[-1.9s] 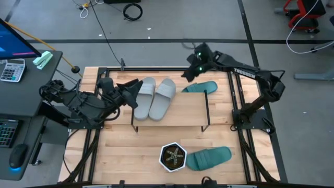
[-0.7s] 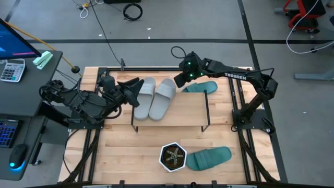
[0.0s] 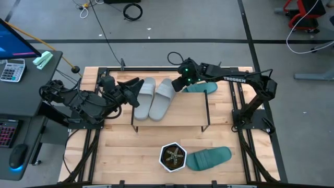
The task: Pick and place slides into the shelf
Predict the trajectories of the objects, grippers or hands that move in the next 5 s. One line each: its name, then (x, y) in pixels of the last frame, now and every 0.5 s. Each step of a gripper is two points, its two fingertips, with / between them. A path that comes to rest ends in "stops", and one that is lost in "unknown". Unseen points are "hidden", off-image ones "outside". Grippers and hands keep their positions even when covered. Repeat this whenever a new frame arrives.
robot's left gripper: (139, 78)/(144, 79) (139, 78)/(143, 79) (139, 78)/(143, 80) (139, 78)/(143, 80) (150, 88)/(154, 91) (164, 93)/(168, 97) (166, 90)/(171, 93) (166, 90)/(170, 93) (170, 102)/(173, 108) (173, 115)/(173, 119) (175, 117)/(175, 121)
robot's right gripper: (175, 83)/(175, 83) (171, 85)/(171, 85) (169, 83)/(169, 83) (172, 78)/(172, 78) (181, 77)/(182, 77) (200, 81)/(201, 80) (217, 105)/(218, 104) (226, 118)/(226, 118) (223, 136)/(224, 135) (222, 153)/(223, 152) (215, 156)/(217, 155)

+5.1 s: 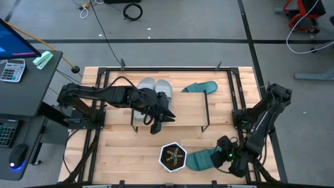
teal slide: (208, 159) (208, 159) (208, 159) (208, 158) (216, 152) (226, 150) (224, 134) (221, 118) (211, 113) (200, 112) (196, 116)
robot's right gripper: (213, 157)/(216, 155) (207, 158)/(212, 155) (199, 155)/(203, 154) (201, 154)/(202, 153) (209, 150)/(209, 150) (218, 149)/(218, 149) (220, 139)/(220, 139) (216, 125)/(216, 125) (206, 118)/(206, 118) (196, 120)/(196, 119) (192, 124)/(192, 124)

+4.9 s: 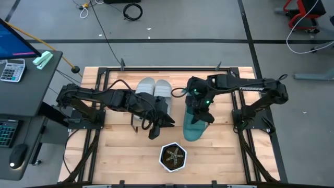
robot's right gripper: (192, 123)/(192, 123) (192, 123)/(192, 122) (195, 125)/(195, 125) (194, 124)/(194, 124) (194, 124)/(194, 124) (194, 124)/(194, 124) (195, 125)/(195, 124) (195, 125)/(194, 123) (195, 126)/(194, 122) (195, 124)/(195, 119) (197, 122)/(196, 116)

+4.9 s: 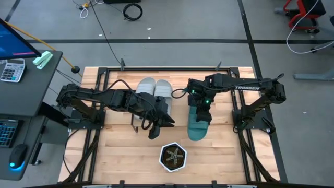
robot's left gripper: (175, 122)/(174, 126) (175, 122)/(174, 126) (175, 122)/(174, 126) (173, 123)/(173, 126) (171, 124)/(171, 127) (166, 119)/(166, 122) (157, 109)/(156, 113) (150, 107)/(149, 110) (142, 97)/(141, 101) (139, 95)/(139, 98) (139, 94)/(139, 98)
robot's right gripper: (197, 122)/(196, 117) (197, 121)/(197, 116) (196, 104)/(197, 99) (202, 81)/(207, 76) (211, 82)/(216, 79) (212, 86)/(217, 86) (213, 87)/(219, 88) (215, 83)/(223, 86) (216, 84)/(223, 87) (213, 88)/(219, 92) (211, 87)/(215, 90)

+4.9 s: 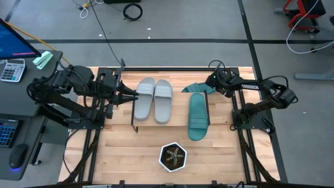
teal slide: (198, 89) (198, 89) (196, 87) (192, 80) (188, 66) (183, 57) (178, 64) (176, 84) (176, 97) (176, 100) (177, 103)
robot's left gripper: (139, 94)/(139, 98) (139, 94)/(139, 98) (139, 95)/(139, 98) (139, 95)/(139, 98) (139, 95)/(139, 98) (139, 95)/(139, 98) (139, 95)/(139, 98) (139, 95)/(139, 98) (139, 95)/(139, 98) (138, 96)/(138, 99) (141, 102)/(141, 105)
robot's right gripper: (211, 87)/(216, 90) (212, 87)/(215, 88) (212, 84)/(213, 85) (208, 76)/(209, 77) (204, 60)/(205, 61) (200, 44)/(201, 45) (193, 44)/(194, 45) (183, 61)/(184, 61) (180, 78)/(180, 78) (180, 77)/(181, 77) (180, 81)/(181, 81)

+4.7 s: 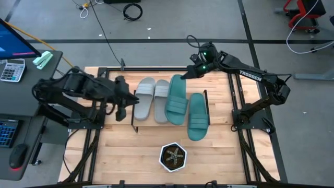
teal slide: (176, 100) (177, 105) (178, 109) (180, 113) (181, 115) stops
robot's right gripper: (181, 78)/(181, 78) (182, 84)/(182, 83) (181, 88)/(181, 88) (183, 91)/(184, 91) (185, 94)/(186, 94) (186, 94)/(187, 94) (186, 92)/(188, 90) (184, 89)/(186, 87) (186, 102)/(187, 100) (184, 109)/(184, 109) (184, 110)/(184, 109)

